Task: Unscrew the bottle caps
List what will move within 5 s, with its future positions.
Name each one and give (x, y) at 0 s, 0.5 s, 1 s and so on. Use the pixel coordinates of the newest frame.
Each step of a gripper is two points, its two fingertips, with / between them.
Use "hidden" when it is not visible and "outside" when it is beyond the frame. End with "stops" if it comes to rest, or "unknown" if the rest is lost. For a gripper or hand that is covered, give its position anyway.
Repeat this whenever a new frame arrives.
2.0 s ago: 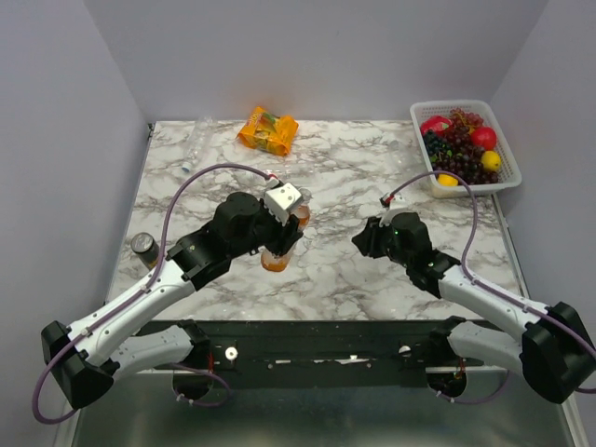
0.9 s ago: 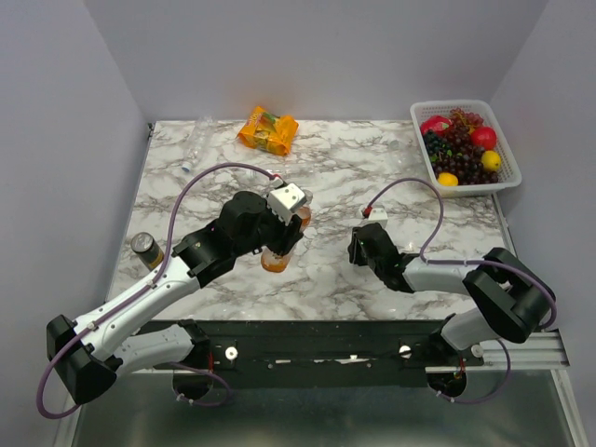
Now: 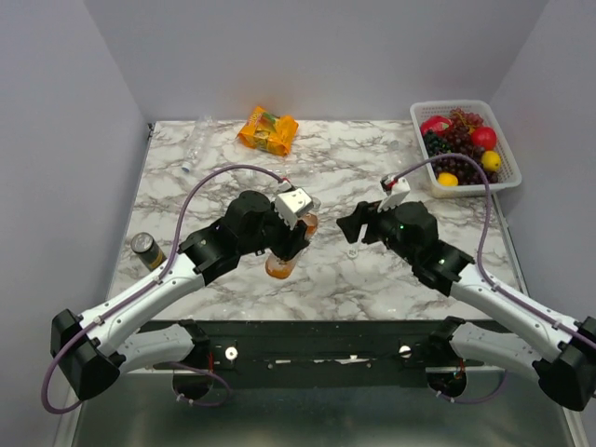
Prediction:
orange drink bottle: (292, 242) (306, 261) (308, 268) (317, 256) (347, 223) (355, 212) (353, 209) stops
robot's left gripper: (299, 230)/(310, 242) (315, 248)/(322, 263) (318, 258)/(324, 274) (310, 240)/(325, 270) (286, 213)/(310, 236) stops
robot's right gripper: (338, 220)/(359, 214) (331, 235)/(342, 223) (327, 240)/(330, 236) (332, 233)/(336, 228) (360, 204)/(368, 202) (359, 195)/(367, 193) (356, 193)/(364, 191) (351, 195)/(370, 192) (346, 193)/(374, 188) (352, 188)/(381, 183) (395, 164)/(424, 164)

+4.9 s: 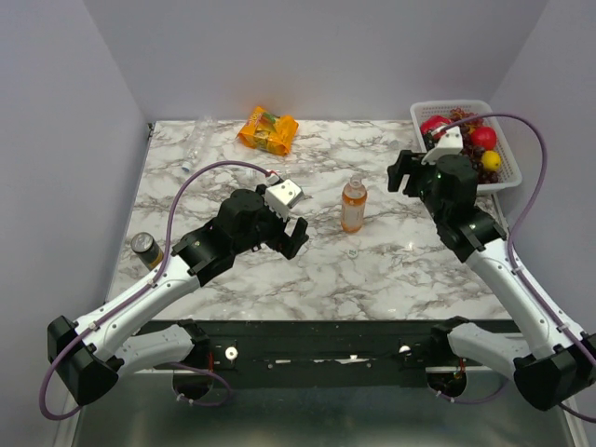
clear plastic bottle: (403, 160) (403, 160) (403, 160) (403, 160) (403, 160) (402, 160) (407, 149) (417, 134) (373, 160) (324, 190) (308, 192)
blue and white bottle cap: (394, 144) (394, 144) (394, 144) hidden hidden hidden hidden (425, 73) (370, 107) (316, 136) (300, 141)
robot's left gripper: (284, 214)/(309, 236) (284, 214)/(308, 236) (285, 217)/(309, 238) (287, 218)/(311, 240) (287, 219)/(311, 241) (287, 219)/(311, 241) (287, 220)/(310, 242) (293, 218)/(315, 241) (299, 215)/(314, 245) (292, 209)/(309, 236) (299, 207)/(309, 233)
robot's right gripper: (389, 168)/(418, 167) (406, 142)/(431, 144) (390, 137)/(412, 131) (387, 160)/(408, 151) (393, 168)/(413, 158) (392, 168)/(405, 162) (395, 132)/(410, 127) (401, 121)/(420, 117) (361, 172)/(372, 167) (314, 199)/(317, 189) (304, 203)/(305, 192)

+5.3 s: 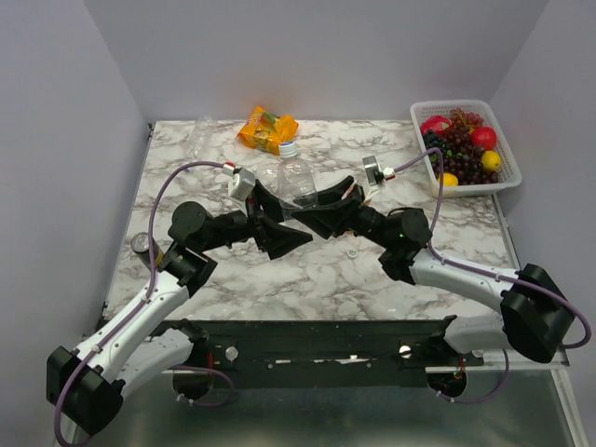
clear plastic bottle: (297, 193) (295, 195) (296, 201) (303, 212) (308, 221) (307, 225) (302, 231) (295, 229) (291, 228) (295, 234) (299, 239)
blue and white bottle cap: (288, 147) (288, 153) (293, 159) (309, 169) (323, 181) (321, 184) (317, 189) (316, 188) hidden hidden hidden
robot's left gripper: (305, 211)/(312, 234) (305, 215)/(310, 229) (303, 219)/(309, 233) (309, 229)/(317, 242) (308, 234)/(317, 248) (301, 223)/(319, 251) (304, 225)/(317, 246) (297, 224)/(309, 237) (291, 223)/(304, 236) (290, 220)/(303, 233) (299, 228)/(309, 243)
robot's right gripper: (293, 211)/(294, 199) (289, 211)/(289, 199) (281, 209)/(288, 190) (299, 194)/(314, 178) (307, 187)/(313, 182) (305, 190)/(312, 185) (300, 195)/(305, 190) (302, 183)/(316, 175) (298, 186)/(314, 180) (295, 185)/(302, 182) (300, 194)/(304, 187)

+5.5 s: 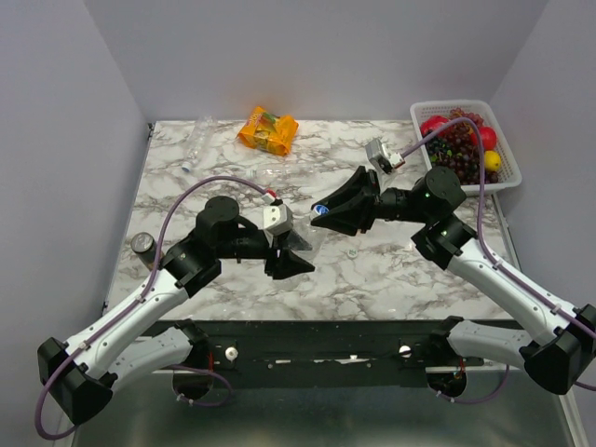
clear plastic bottle: (303, 245) (298, 236) (294, 227) (291, 223) (288, 225) (290, 224) (293, 225) (296, 229) (298, 235) (303, 250) (296, 231)
blue and white bottle cap: (320, 210) (314, 200) (308, 190) (305, 184) (308, 185) (310, 185) hidden hidden (311, 194) (321, 211) (309, 190)
robot's left gripper: (313, 249)/(316, 268) (310, 243)/(315, 261) (301, 228)/(310, 245) (292, 222)/(304, 236) (290, 223)/(304, 237) (292, 224)/(305, 238) (295, 226)/(307, 239) (296, 227)/(309, 241) (306, 236)/(314, 252) (317, 254)/(318, 272) (303, 229)/(312, 243)
robot's right gripper: (312, 220)/(311, 209) (312, 226)/(313, 206) (321, 225)/(327, 203) (312, 196)/(323, 187) (301, 192)/(313, 186) (299, 192)/(310, 186) (297, 191)/(308, 186) (299, 189)/(306, 186) (299, 199)/(303, 191) (310, 231)/(310, 211) (322, 215)/(332, 196)

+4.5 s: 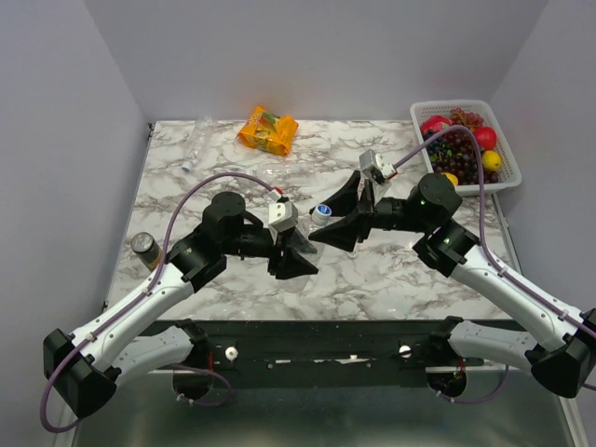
clear plastic bottle: (304, 251) (295, 230) (292, 226) (294, 228) (296, 229) (297, 230) (297, 230) (298, 232) (305, 252) (308, 262) (304, 248)
blue and white bottle cap: (322, 212) (308, 188) (307, 185) (311, 187) (314, 188) (318, 189) (318, 189) (318, 191) (321, 210) (329, 222) (322, 209)
robot's left gripper: (317, 252)/(319, 269) (301, 228)/(311, 242) (294, 224)/(306, 237) (297, 228)/(309, 241) (297, 229)/(309, 242) (300, 231)/(312, 244) (301, 232)/(313, 246) (302, 234)/(313, 248) (316, 258)/(319, 275) (321, 266)/(321, 284) (319, 254)/(322, 272)
robot's right gripper: (310, 233)/(310, 211) (323, 212)/(333, 195) (313, 199)/(321, 191) (308, 197)/(318, 191) (307, 196)/(317, 190) (307, 195)/(318, 190) (307, 195)/(316, 190) (306, 195)/(312, 190) (314, 221)/(314, 210) (323, 232)/(320, 220) (327, 238)/(325, 212)

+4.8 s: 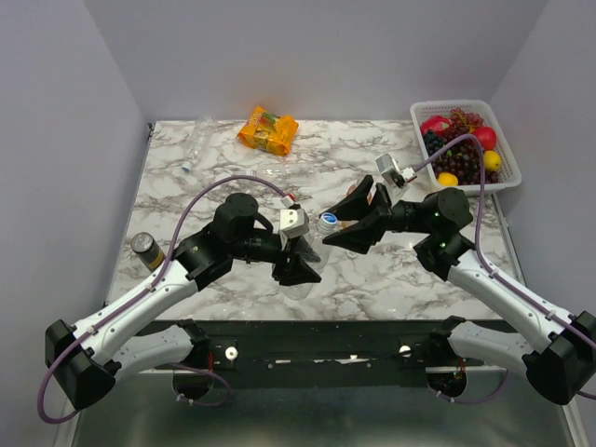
clear plastic bottle: (308, 258) (300, 237) (293, 227) (297, 229) (299, 230) (298, 233) (302, 244) (310, 262) (313, 262) (313, 258) (308, 241)
blue and white bottle cap: (328, 220) (316, 197) (309, 191) (317, 194) (320, 195) (319, 195) (322, 203) (332, 219) (338, 221) (339, 219) (330, 204)
robot's left gripper: (321, 261)/(322, 279) (307, 236)/(315, 251) (295, 228)/(307, 242) (298, 232)/(310, 245) (300, 233)/(312, 247) (301, 235)/(313, 249) (308, 246)/(316, 261) (324, 268)/(322, 283) (328, 267)/(324, 283) (325, 265)/(325, 280) (317, 246)/(322, 261)
robot's right gripper: (324, 237)/(320, 215) (328, 216)/(334, 197) (317, 206)/(327, 196) (314, 204)/(326, 195) (312, 202)/(325, 193) (309, 198)/(315, 195) (308, 205)/(312, 199) (324, 225)/(323, 215) (333, 226)/(330, 215) (333, 227)/(331, 208) (337, 208)/(344, 191)

